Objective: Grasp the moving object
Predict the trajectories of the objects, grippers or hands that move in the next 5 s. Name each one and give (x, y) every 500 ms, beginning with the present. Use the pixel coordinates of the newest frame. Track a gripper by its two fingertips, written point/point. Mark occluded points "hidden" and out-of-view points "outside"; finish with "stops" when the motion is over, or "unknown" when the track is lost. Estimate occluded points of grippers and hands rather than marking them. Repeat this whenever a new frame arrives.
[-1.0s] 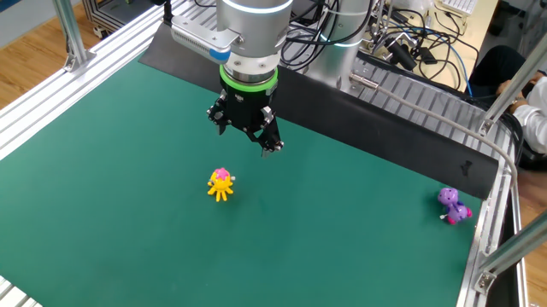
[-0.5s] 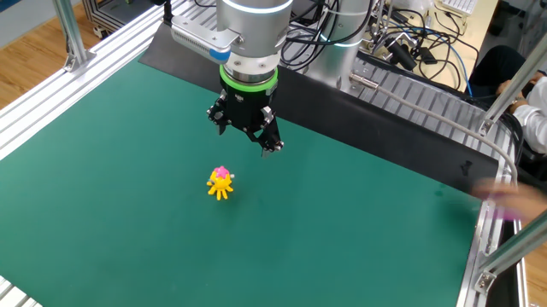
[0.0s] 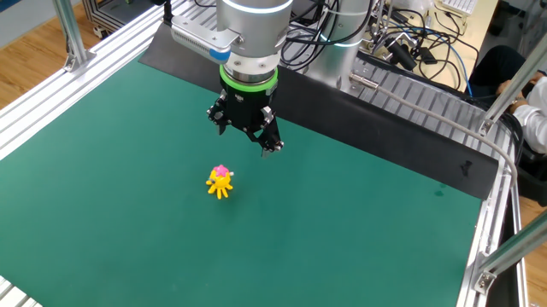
yellow octopus toy with pink hat: (220, 182) (219, 180) (218, 179) (217, 178) (216, 177) (215, 176) (214, 176) (213, 175) stops
black two-finger gripper: (220, 134)/(264, 156) (227, 137)/(261, 156) (240, 143)/(254, 150) (239, 144)/(249, 151) (226, 140)/(250, 154) (214, 136)/(252, 158) (206, 138)/(245, 160) (201, 145)/(239, 165) (195, 157)/(233, 175) (193, 161)/(231, 178) (197, 165)/(228, 180)

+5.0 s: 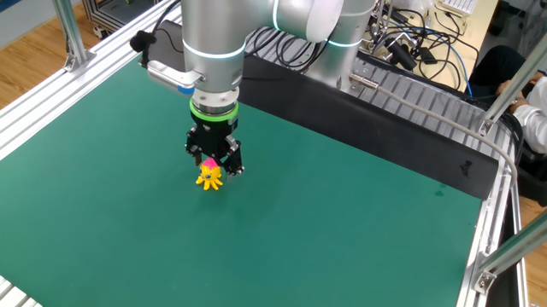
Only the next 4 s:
yellow octopus toy with pink hat: (209, 174) (209, 174) (209, 174) (210, 172) (211, 169) (211, 164) (217, 159) (224, 155) (226, 151)
black two-finger gripper: (197, 165)/(228, 180) (198, 169)/(222, 180) (200, 169)/(220, 178) (202, 166)/(219, 175) (202, 163)/(220, 171) (203, 158)/(221, 166) (208, 153)/(227, 161) (215, 149)/(233, 158) (216, 144)/(235, 153)

